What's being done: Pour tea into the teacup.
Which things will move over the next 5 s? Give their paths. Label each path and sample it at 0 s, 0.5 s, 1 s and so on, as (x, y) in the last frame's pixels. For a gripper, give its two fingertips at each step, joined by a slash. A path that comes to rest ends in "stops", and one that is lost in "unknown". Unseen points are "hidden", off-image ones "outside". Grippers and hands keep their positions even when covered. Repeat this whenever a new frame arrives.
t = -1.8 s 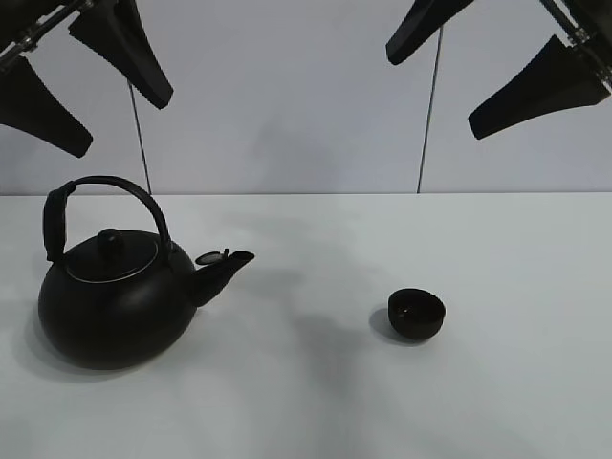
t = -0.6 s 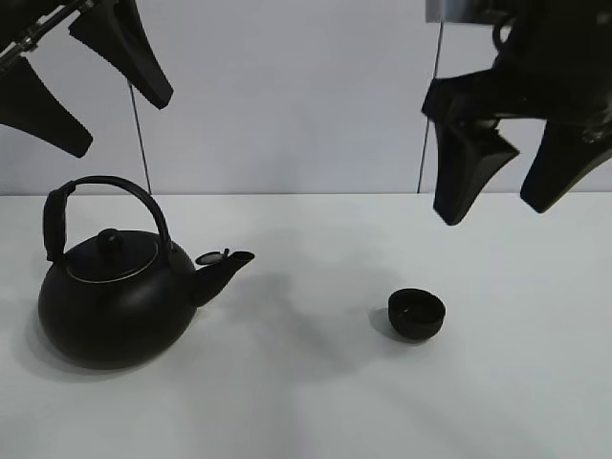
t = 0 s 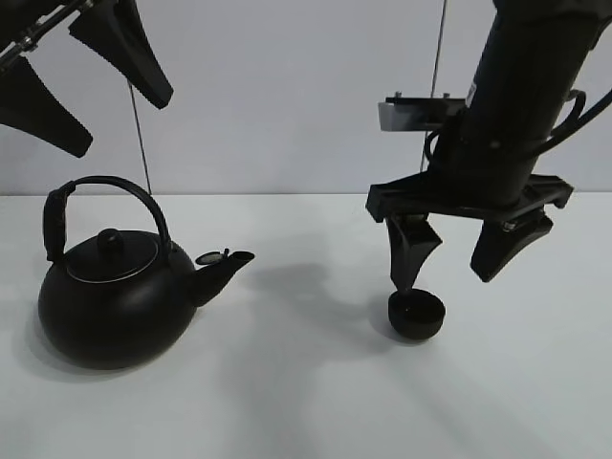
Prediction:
right gripper: (403, 292)/(483, 280) (406, 302)/(489, 298) (406, 307)/(490, 308) (402, 308)/(486, 309) (397, 309)/(482, 311) (395, 315)/(476, 313) (397, 319)/(468, 312) (396, 320)/(464, 313) (388, 313)/(457, 312) (381, 308)/(451, 311) (384, 313)/(458, 316)

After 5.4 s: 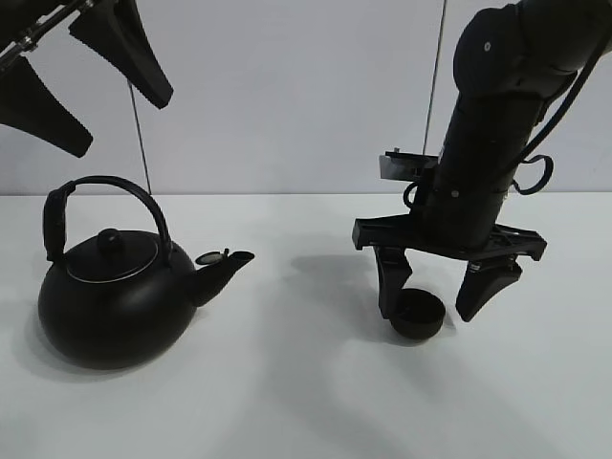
small black teacup: (416, 314) (416, 314) (416, 314) (417, 314) (417, 314) (417, 303) (376, 263) (311, 284) (303, 304) stops
right gripper: (386, 317)/(465, 320) (385, 317)/(465, 321) (387, 322)/(465, 324) (388, 327)/(466, 326) (389, 333)/(467, 328) (390, 318)/(448, 314) (349, 277)/(406, 275) (284, 304)/(343, 294) (278, 324)/(334, 313) stops

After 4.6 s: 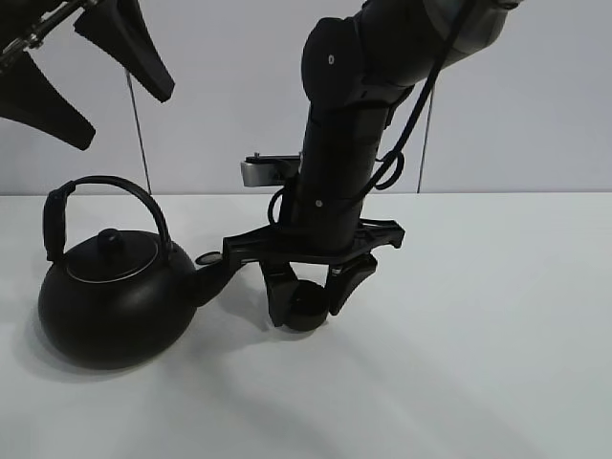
right gripper: (277, 326)/(334, 315) (276, 327)/(333, 316) (276, 327)/(333, 316) (273, 328)/(335, 315) (281, 316)/(349, 305) (326, 267)/(398, 265) (371, 218)/(447, 225) (471, 178)/(554, 192) (523, 166)/(609, 182) stops

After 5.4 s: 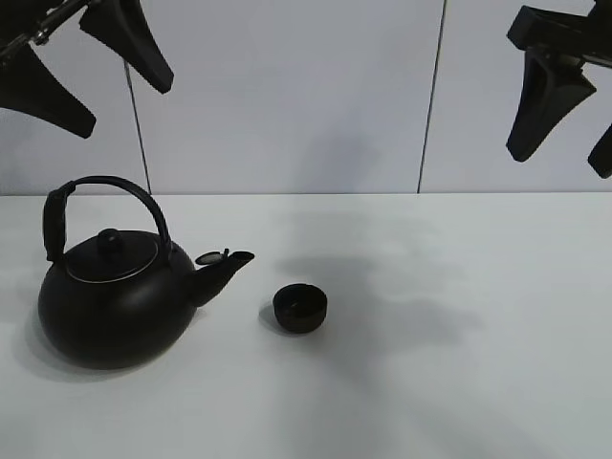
left gripper: (90, 131)/(168, 86) (78, 67)/(152, 30) (54, 52)/(126, 4) (50, 35)/(87, 0) (50, 17)/(45, 0) (32, 105)/(38, 84) (34, 208)/(60, 166) (52, 255)/(80, 207) (70, 259)/(88, 218) (86, 258)/(94, 220) (98, 247)/(98, 206)
right gripper: (518, 160)/(603, 177) (516, 156)/(600, 173) (516, 155)/(600, 172) (514, 153)/(598, 171) (513, 151)/(597, 169) stops

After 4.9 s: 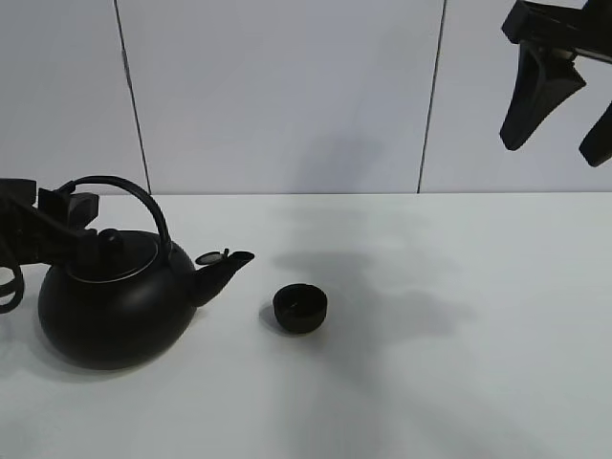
black teapot with arched handle: (127, 286) (127, 286) (126, 286) (128, 272) (165, 186) (200, 229) (191, 235) (188, 238) (186, 242) (179, 249) (171, 256)
left gripper: (98, 247)/(98, 206) (98, 252)/(92, 210) (98, 259)/(84, 215) (102, 241)/(89, 198) (137, 144)/(121, 111) (183, 183)/(157, 157) (178, 200)/(155, 162) (178, 208)/(159, 164) (178, 215)/(162, 165) (173, 226)/(161, 170) (167, 233)/(155, 177)

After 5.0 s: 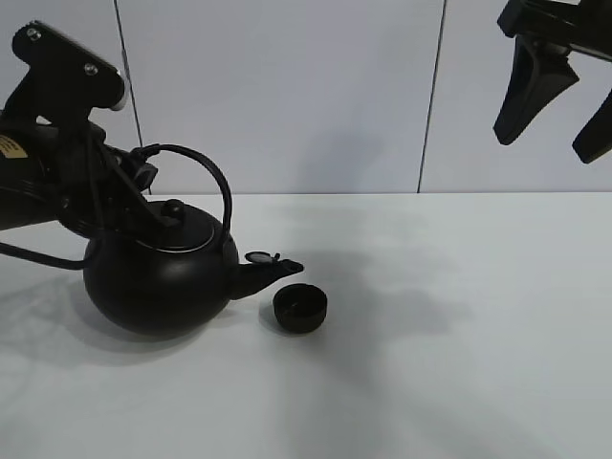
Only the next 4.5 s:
black teapot with arched handle: (171, 255) (165, 263) (158, 265) (162, 258) (179, 235) (180, 239) (168, 268) (158, 289) stops
left gripper: (167, 232)/(155, 176) (164, 240)/(153, 183) (159, 242)/(146, 185) (161, 232)/(144, 180) (170, 198)/(138, 164) (168, 198)/(129, 170) (157, 229)/(119, 198) (148, 249)/(114, 216) (142, 242)/(120, 207) (129, 256)/(120, 217)

